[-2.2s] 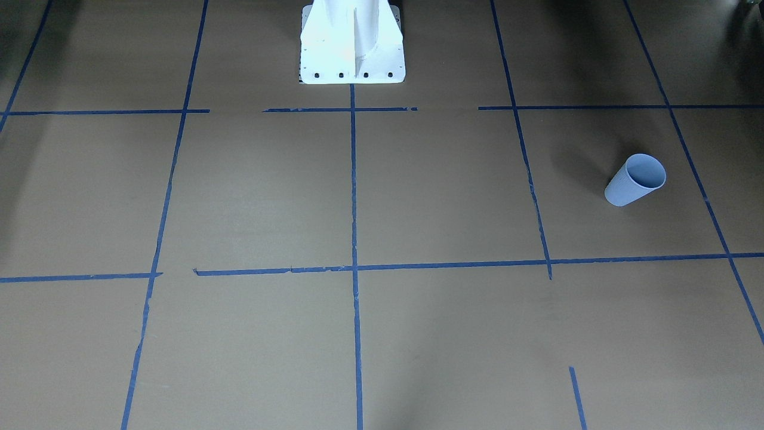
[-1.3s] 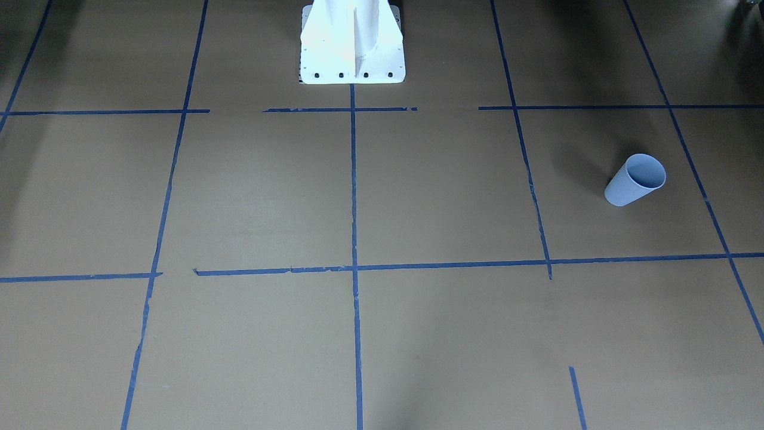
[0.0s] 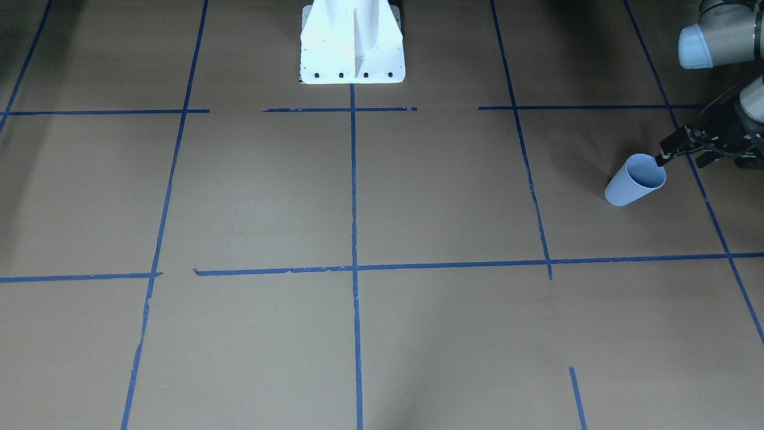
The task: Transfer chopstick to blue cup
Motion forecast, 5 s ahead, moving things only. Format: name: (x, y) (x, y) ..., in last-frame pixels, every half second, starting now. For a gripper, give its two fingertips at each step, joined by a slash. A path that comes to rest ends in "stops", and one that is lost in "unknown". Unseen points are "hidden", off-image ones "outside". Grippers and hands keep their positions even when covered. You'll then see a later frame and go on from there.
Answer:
blue cup: (634, 180) (634, 180) (630, 177) (624, 172) (548, 149) (447, 164) (360, 184) stops
robot's left gripper: (696, 164)/(658, 163) (676, 167)/(639, 166) (662, 172)/(638, 171) (643, 170)/(641, 169) (582, 145)/(579, 145) (431, 152)/(429, 152) (380, 176)/(378, 177) (375, 176)/(368, 177) (409, 171)/(368, 176) (458, 158)/(412, 163) (483, 162)/(437, 167)

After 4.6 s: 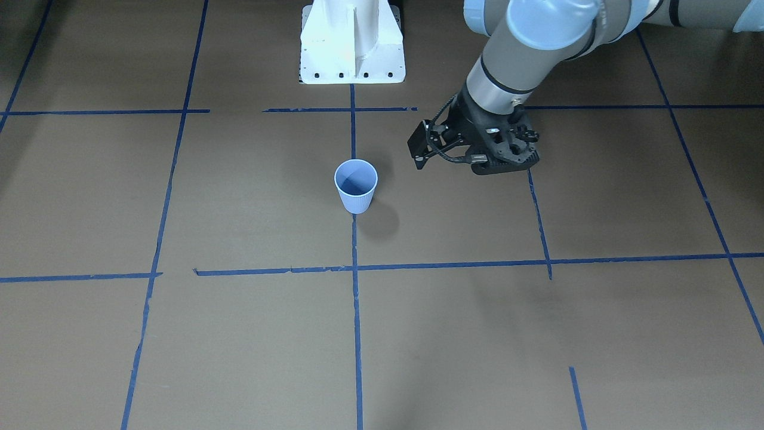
robot's left gripper: (465, 159)/(419, 164) (487, 163)/(441, 168) (492, 163)/(446, 168) (501, 160)/(455, 164) (537, 160)/(491, 162) (540, 159)/(494, 162) (540, 160)/(494, 162) (540, 160)/(494, 162) (545, 160)/(499, 163) (616, 169)/(568, 167) (749, 178)/(694, 172)

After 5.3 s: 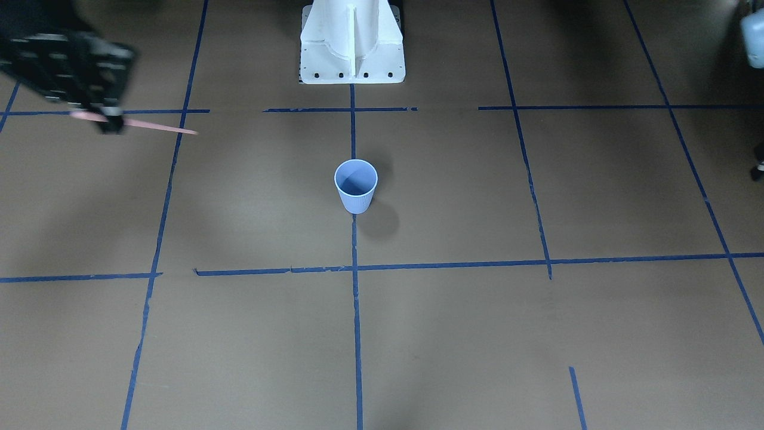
pink chopstick: (134, 123) (249, 142) (331, 155) (345, 157) (359, 160) (363, 172) (368, 185) stops
robot's left gripper: outside/(755, 177) outside outside outside outside outside outside outside outside outside outside
robot's right gripper: (120, 130)/(112, 130) (265, 140)/(257, 141) (349, 160)/(342, 161) (367, 159)/(361, 159) (368, 160)/(358, 160) (390, 153)/(346, 156) (289, 144)/(227, 148) (93, 153)/(26, 160) outside outside outside

